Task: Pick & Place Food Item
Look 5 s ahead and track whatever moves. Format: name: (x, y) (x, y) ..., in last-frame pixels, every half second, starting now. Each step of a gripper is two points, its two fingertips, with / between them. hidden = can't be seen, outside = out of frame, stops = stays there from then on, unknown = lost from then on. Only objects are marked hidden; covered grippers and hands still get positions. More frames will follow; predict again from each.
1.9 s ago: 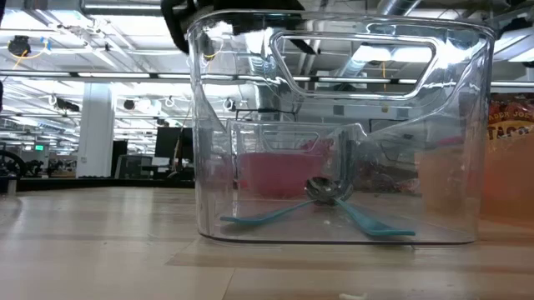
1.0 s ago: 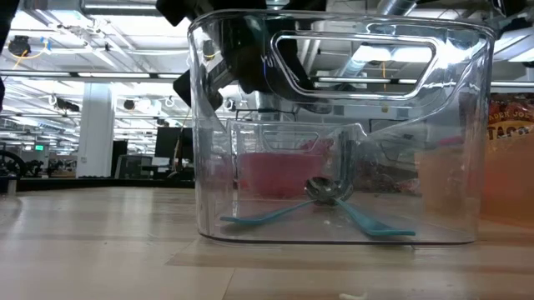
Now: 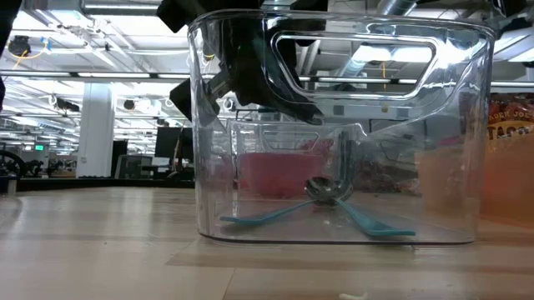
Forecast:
teal-handled spoon: (290, 100) (318, 191) (314, 209) (310, 210) stops
robot's left gripper: (308, 114)/(306, 116) (318, 108)/(305, 119) outside outside outside outside outside outside outside stops
robot's right gripper: outside/(418, 6) outside/(419, 6) outside/(419, 6) outside/(409, 32) (381, 58)/(405, 77) (402, 105)/(428, 112) (410, 154)/(428, 151) (429, 180)/(447, 177) (429, 196)/(454, 199) (434, 213)/(455, 212) (442, 208)/(447, 208)

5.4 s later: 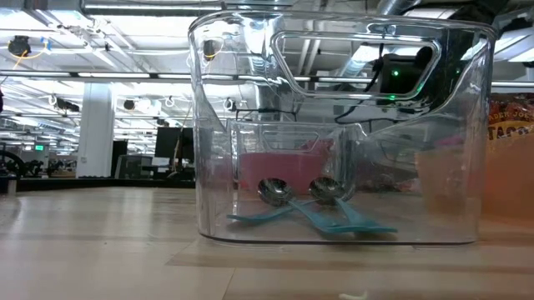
teal-handled spoon: (385, 183) (395, 137) (392, 73) (364, 27) (349, 7) (335, 3) (320, 2) (319, 2) (319, 2) (312, 2) (302, 0)
robot's left gripper: outside outside outside outside (328, 5)/outside outside outside outside outside outside outside
robot's right gripper: (437, 207)/(438, 207) (413, 160)/(414, 160) (378, 69)/(378, 70) (356, 24)/(356, 25) (354, 3)/(354, 3) outside outside outside outside outside outside

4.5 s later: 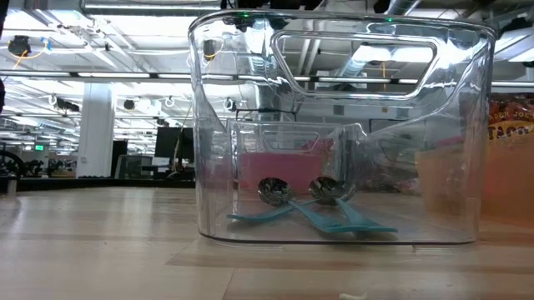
teal-handled spoon: (312, 2) (302, 0) hidden hidden hidden hidden hidden (293, 95) (290, 128) (286, 162) (285, 168)
robot's left gripper: outside outside outside outside outside (322, 18)/(322, 18) (310, 39)/(310, 39) (314, 83)/(314, 83) (314, 111)/(314, 111) (313, 118)/(313, 118) (313, 118)/(313, 118)
robot's right gripper: outside outside outside outside/(361, 11) outside/(380, 13) outside/(384, 12) outside/(384, 15) outside/(385, 18) stops

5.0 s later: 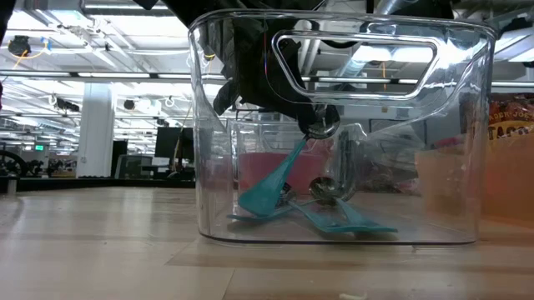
teal-handled spoon: (285, 168) (275, 205) (265, 207) stops
robot's left gripper: (313, 118)/(313, 118) (310, 120)/(317, 115) (328, 70)/(336, 61) outside outside (252, 5)/(256, 0) (252, 5)/(257, 1) (253, 2)/outside stops
robot's right gripper: outside/(386, 21) outside/(387, 19) outside/(387, 20) (379, 4)/(387, 27) (401, 66)/(411, 80) (447, 135)/(456, 133) (447, 183)/(451, 172) (445, 193)/(447, 182) (436, 193)/(438, 185) (446, 189)/(446, 189) (440, 151)/(440, 151)

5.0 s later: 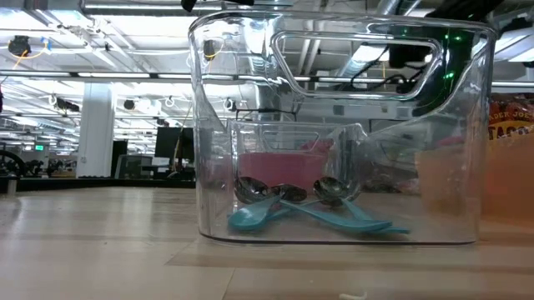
pink food packet: (390, 178) (390, 178) (390, 178) (390, 178) (390, 178) (390, 178) (390, 178) (390, 178) (389, 171) (376, 142) (364, 135)
robot's left gripper: (255, 1)/outside (255, 1)/outside outside outside outside (260, 0)/outside (274, 6)/outside (277, 1)/outside stops
robot's right gripper: (440, 151)/(440, 151) (436, 177)/(438, 170) (433, 193)/(436, 184) (444, 195)/(444, 192) (434, 168)/(434, 168) (423, 141)/(424, 141) (427, 180)/(433, 175) (422, 196)/(425, 188) (426, 183)/(426, 182) (393, 109)/(393, 109) (371, 123)/(371, 123)

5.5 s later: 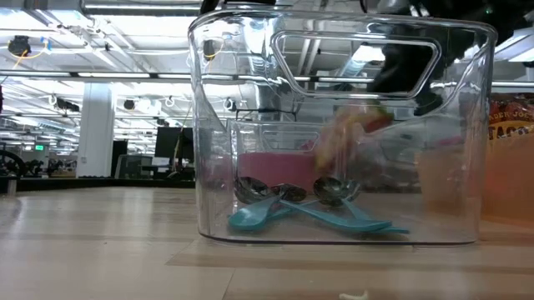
pink food packet: (352, 135) (384, 170) (385, 184) stops
robot's left gripper: (276, 0)/outside (277, 0)/outside outside outside outside outside outside stops
robot's right gripper: (365, 100)/(365, 100) (402, 156)/(402, 156) (405, 158)/(410, 161) (395, 139)/(403, 146) (381, 164)/(390, 167) (385, 181)/(394, 183) (384, 188)/(385, 188) (387, 159)/(387, 159) (381, 141)/(381, 141) (367, 149)/(377, 154) (369, 174)/(384, 178)

